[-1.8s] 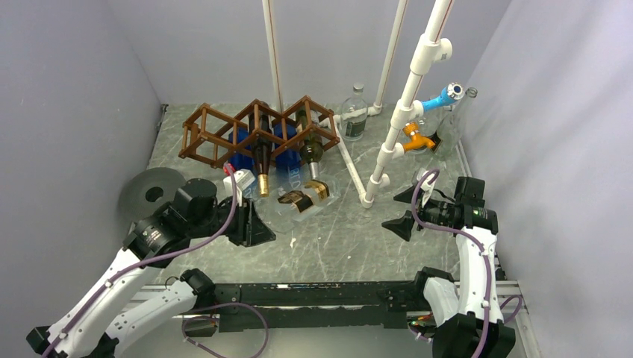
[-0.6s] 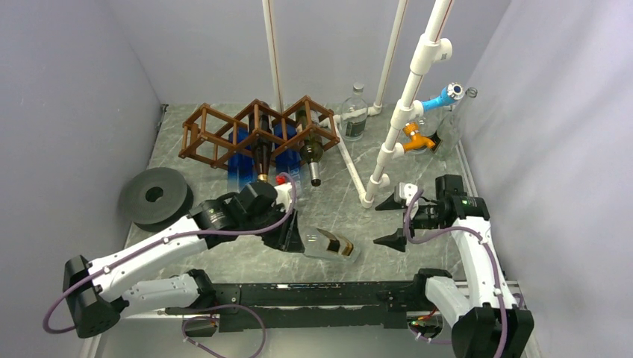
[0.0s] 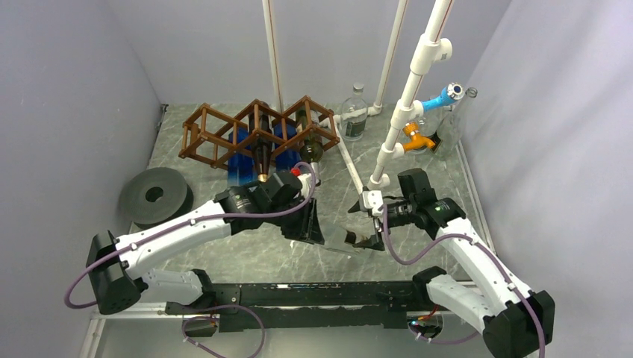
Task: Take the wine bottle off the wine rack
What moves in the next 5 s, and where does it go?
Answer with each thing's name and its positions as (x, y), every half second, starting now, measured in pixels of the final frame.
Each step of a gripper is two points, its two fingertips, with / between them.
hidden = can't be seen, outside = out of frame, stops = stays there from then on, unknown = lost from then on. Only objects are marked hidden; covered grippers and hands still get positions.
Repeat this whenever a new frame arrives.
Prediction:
clear glass bottle with black and gold label: (344, 235) (352, 228) (354, 223) (355, 223) (358, 224) (366, 227) (377, 226) (382, 224) (383, 222) (389, 218) (400, 210)
robot's left gripper: (316, 241)/(323, 241) (326, 234)/(334, 233) (332, 231)/(340, 229) (331, 231)/(347, 225) (320, 225)/(340, 221) (297, 210)/(317, 216) (269, 173)/(293, 179) (270, 145)/(293, 140) (271, 141)/(293, 133) (263, 148)/(293, 159) (257, 154)/(285, 168)
robot's right gripper: (353, 245)/(349, 212) (344, 244)/(341, 212) (337, 239)/(337, 213) (338, 239)/(337, 214) (345, 243)/(343, 217) (359, 241)/(358, 217) (371, 238)/(373, 214) (376, 235)/(379, 212) (377, 233)/(380, 211) (381, 229)/(386, 207) (391, 218)/(401, 198)

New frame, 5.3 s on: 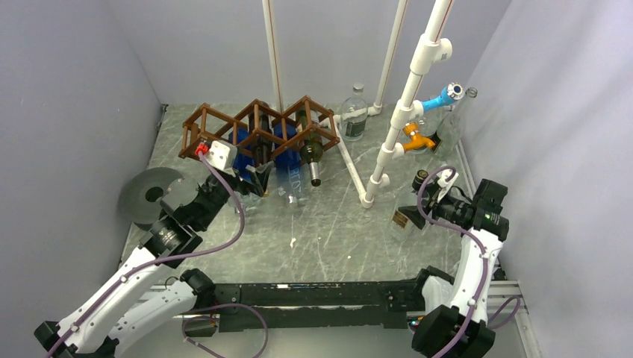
clear glass bottle with black and gold label: (408, 206) (419, 194) (428, 184) (438, 170) (440, 154) (437, 144) stops
robot's right gripper: (400, 207)/(413, 190) (411, 191)/(428, 179) (420, 178)/(439, 171) (429, 164)/(448, 160) (431, 145)/(450, 142) (427, 137)/(445, 133) (423, 135)/(442, 131) (425, 129)/(451, 122) (432, 139)/(460, 134) (435, 153)/(464, 148) (436, 160)/(466, 158)

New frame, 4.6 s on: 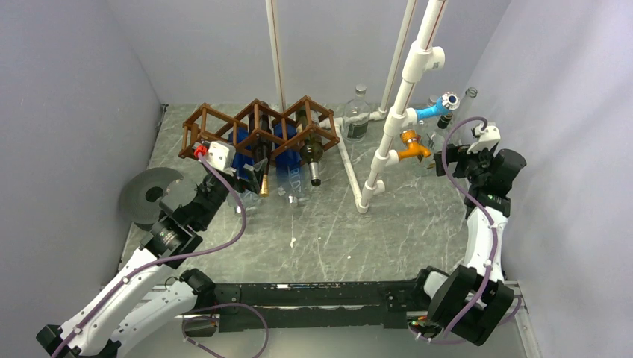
robot's left gripper: (234, 144)/(266, 158) (233, 145)/(265, 159) (236, 145)/(267, 160) (239, 146)/(270, 161) (243, 146)/(273, 162) (245, 147)/(275, 163) (259, 157)/(287, 168) (262, 168)/(289, 167) (251, 174)/(277, 174) (255, 172)/(276, 171) (258, 172)/(276, 172)
robot's right gripper: (436, 154)/(465, 150) (436, 165)/(466, 163) (405, 197)/(430, 185) (402, 199)/(425, 185) (404, 198)/(427, 185) (404, 198)/(427, 185) (401, 198)/(425, 185) (397, 200)/(421, 186) stops

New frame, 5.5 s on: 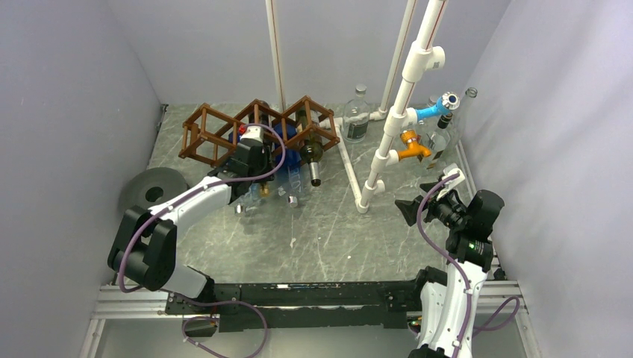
brown wine bottle with gold foil: (262, 146) (263, 149) (262, 159) (259, 170) (258, 176) (257, 179) (258, 181) (258, 183) (257, 185) (256, 189) (255, 194)
robot's left gripper: (260, 172)/(272, 171) (259, 174)/(271, 173) (255, 186)/(267, 186) (253, 195)/(265, 195) (253, 200)/(264, 200) (253, 204)/(264, 203) (254, 207)/(265, 205) (255, 209)/(266, 208) (254, 211)/(265, 210) (254, 215)/(264, 214) (253, 221)/(263, 219)

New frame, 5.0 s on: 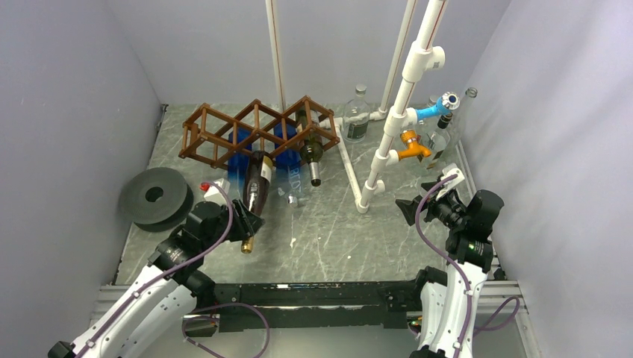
brown wine bottle with gold foil: (255, 194) (257, 204) (258, 210) (259, 216) (261, 222) (264, 226) (266, 230) (273, 234) (285, 238) (299, 238) (313, 233)
robot's left gripper: (253, 221)/(263, 219) (252, 227)/(262, 224) (251, 234)/(261, 231) (251, 240)/(261, 237) (248, 246)/(258, 243) (250, 249)/(260, 245) (252, 251)/(262, 247) (255, 254)/(265, 250) (267, 259)/(277, 256) (283, 253)/(294, 251) (293, 248)/(304, 246)
robot's right gripper: (397, 199)/(421, 184) (397, 199)/(421, 184) (397, 199)/(421, 184) (397, 199)/(421, 184) (395, 202)/(418, 186) (392, 207)/(413, 187) (387, 219)/(403, 194) (379, 234)/(389, 205) (372, 244)/(376, 212) (361, 253)/(356, 220) (333, 252)/(324, 217)

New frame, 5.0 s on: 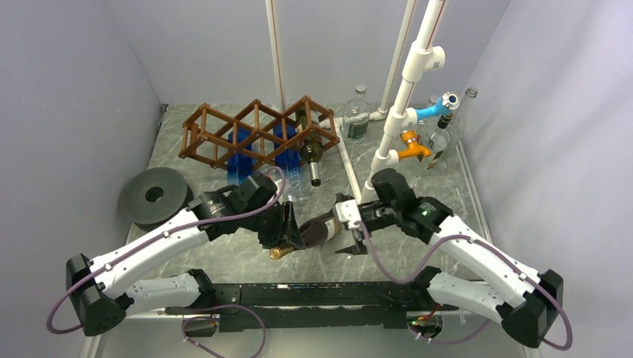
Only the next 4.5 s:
brown wine bottle with gold foil: (313, 233) (321, 230) (323, 229) (328, 230) (332, 230) (335, 232) (338, 233) (341, 235) stops
robot's left gripper: (293, 249)/(304, 246) (298, 246)/(309, 243) (301, 244)/(312, 240) (302, 245)/(313, 241) (299, 230)/(317, 224) (275, 202)/(289, 213) (270, 202)/(287, 217) (264, 216)/(276, 215) (278, 221)/(292, 216) (291, 221)/(302, 216)
robot's right gripper: (335, 251)/(326, 217) (310, 253)/(301, 219) (306, 254)/(299, 223) (306, 247)/(300, 226) (311, 247)/(305, 226) (317, 253)/(310, 232) (324, 252)/(317, 232) (325, 247)/(322, 228) (325, 242)/(324, 222) (324, 240)/(324, 221)

